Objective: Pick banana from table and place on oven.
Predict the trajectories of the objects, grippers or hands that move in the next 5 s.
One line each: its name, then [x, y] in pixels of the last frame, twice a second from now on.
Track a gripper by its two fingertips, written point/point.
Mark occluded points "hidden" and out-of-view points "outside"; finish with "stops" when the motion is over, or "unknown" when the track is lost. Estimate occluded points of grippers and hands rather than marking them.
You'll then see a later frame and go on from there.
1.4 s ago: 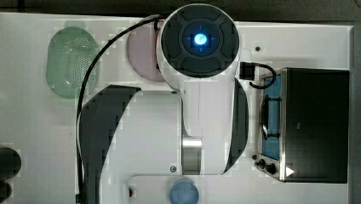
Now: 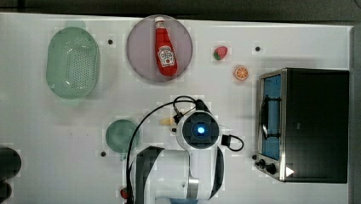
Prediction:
peeled toy banana: [180, 121] [180, 121] [180, 121] hidden hidden hidden hidden [319, 107] hidden hidden hidden
gripper: [197, 147]/[182, 125] [192, 134]/[177, 114] [186, 134]/[172, 116] [182, 130]/[174, 120] [180, 121]/[175, 114] [187, 112]/[180, 102] [244, 112]/[235, 96] [327, 128]/[318, 115] [331, 148]/[317, 133] [331, 129]/[306, 108] [279, 124]/[253, 100]

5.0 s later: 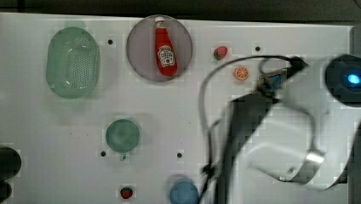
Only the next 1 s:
gripper: [284, 124]/[259, 101] [210, 122]/[183, 85] [208, 150]/[187, 115]

